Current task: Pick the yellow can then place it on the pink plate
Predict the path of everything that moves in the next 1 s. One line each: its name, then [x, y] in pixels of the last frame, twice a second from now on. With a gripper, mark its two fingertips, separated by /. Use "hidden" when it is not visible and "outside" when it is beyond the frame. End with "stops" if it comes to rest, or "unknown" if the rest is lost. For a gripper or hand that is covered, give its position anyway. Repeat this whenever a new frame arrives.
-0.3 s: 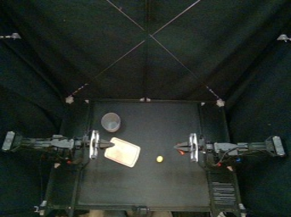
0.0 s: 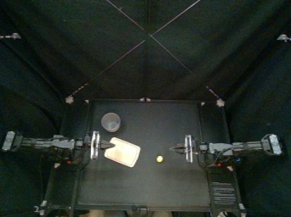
right gripper: [169, 149]/[169, 149] [165, 151]/[165, 152] [164, 146]/[160, 158]

